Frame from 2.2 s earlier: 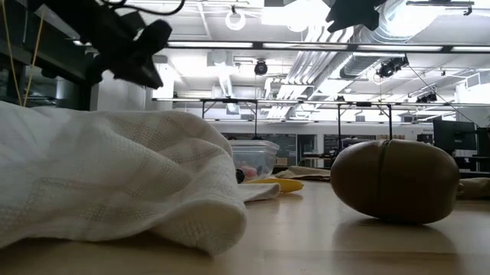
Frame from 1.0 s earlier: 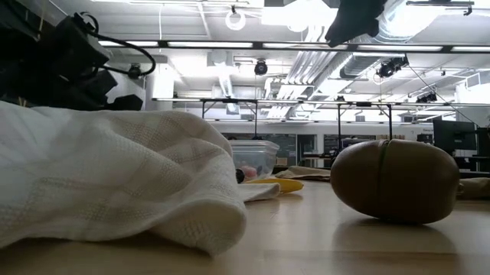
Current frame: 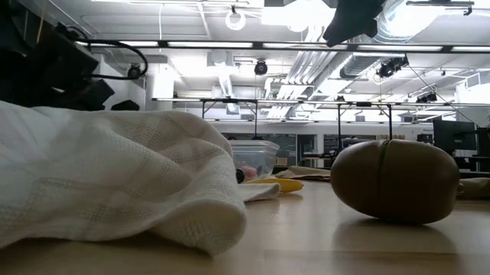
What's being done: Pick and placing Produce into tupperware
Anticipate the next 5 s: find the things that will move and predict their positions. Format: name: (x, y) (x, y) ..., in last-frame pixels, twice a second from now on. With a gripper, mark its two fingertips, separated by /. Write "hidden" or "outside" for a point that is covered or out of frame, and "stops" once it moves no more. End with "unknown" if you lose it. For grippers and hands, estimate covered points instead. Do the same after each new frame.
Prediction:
robot's left gripper: (136, 146)/(139, 145) (148, 144)/(150, 144) (154, 148)/(156, 148) (155, 152)/(157, 152) (167, 158)/(173, 157) (159, 165)/(166, 165) (159, 169)/(166, 170) (162, 167)/(169, 168) (163, 168)/(170, 168) (165, 169)/(171, 169) (170, 170)/(176, 170)

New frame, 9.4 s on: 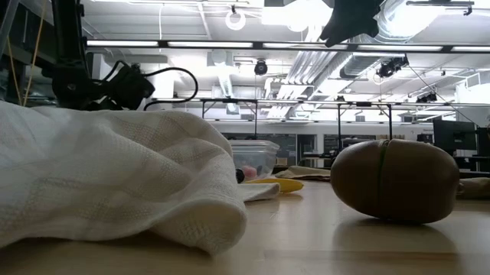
robot's left gripper: (176, 169)/(180, 169) (175, 172)/(178, 172) (175, 172)/(178, 172) (175, 172)/(178, 172) (176, 172)/(178, 172) (176, 172)/(178, 172) (177, 171)/(178, 171) (185, 163)/(186, 163) (189, 149)/(190, 149) (187, 121)/(188, 120) (189, 83)/(190, 82)

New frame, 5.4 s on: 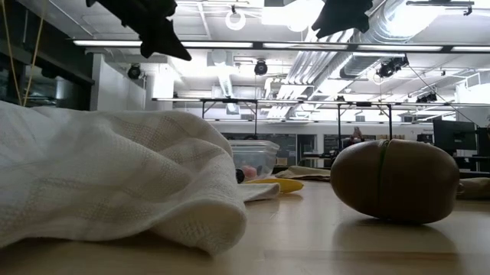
robot's left gripper: (187, 58)/(188, 57) (188, 50)/(189, 49) (190, 52)/(191, 50) (212, 55)/(213, 53) (231, 72)/(231, 70) (239, 110)/(240, 109) (239, 130)/(240, 129) (240, 130)/(241, 129) (243, 129)/(244, 128) (242, 129)/(245, 128) (243, 120)/(243, 119)

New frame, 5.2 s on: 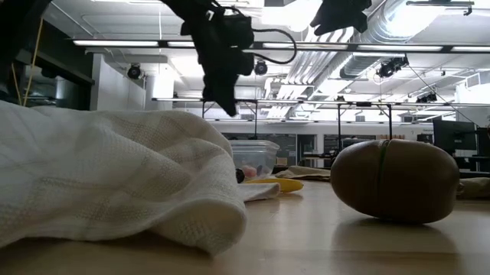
robot's left gripper: (232, 114)/(233, 113) (214, 99)/(215, 97) (193, 52)/(193, 50) (117, 53)/(117, 51) (62, 101)/(65, 100) (79, 110)/(82, 109) (70, 111)/(74, 110) (72, 125)/(79, 125) (54, 129)/(79, 127) (43, 137)/(69, 136) (41, 150)/(76, 150)
robot's right gripper: (311, 28)/(314, 35) (313, 31)/(317, 38) (313, 31)/(317, 38) (313, 30)/(316, 37) (312, 29)/(316, 37) (312, 29)/(316, 37) (312, 30)/(315, 36) (312, 34)/(316, 40) (311, 41)/(314, 46) (310, 40)/(312, 46) (309, 37)/(310, 43)

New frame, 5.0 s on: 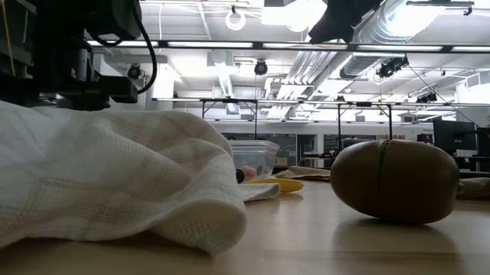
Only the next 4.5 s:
robot's left gripper: (41, 150)/(76, 150) (39, 161)/(74, 162) (37, 174)/(72, 175) (43, 174)/(74, 174) (46, 174)/(71, 174) (51, 174)/(67, 174) (54, 174)/(67, 174) (67, 163)/(80, 162) (82, 139)/(94, 137) (91, 113)/(102, 110)

